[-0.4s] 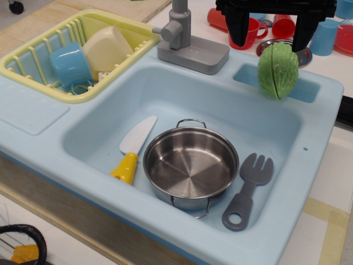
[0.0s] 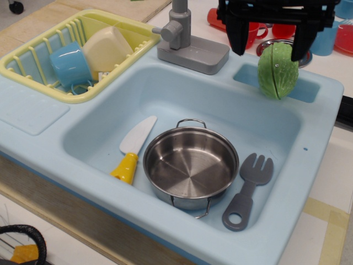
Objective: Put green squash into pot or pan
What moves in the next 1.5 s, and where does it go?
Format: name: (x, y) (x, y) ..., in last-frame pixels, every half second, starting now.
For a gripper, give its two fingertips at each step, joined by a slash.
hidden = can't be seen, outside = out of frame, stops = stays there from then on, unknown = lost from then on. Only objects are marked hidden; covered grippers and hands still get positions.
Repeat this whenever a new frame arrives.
green toy squash: (278, 71) (272, 71) (263, 78) (255, 84)
black robot gripper: (239, 54)/(296, 60) (242, 84)/(295, 90) (235, 91)/(287, 94) (228, 97)/(278, 99)

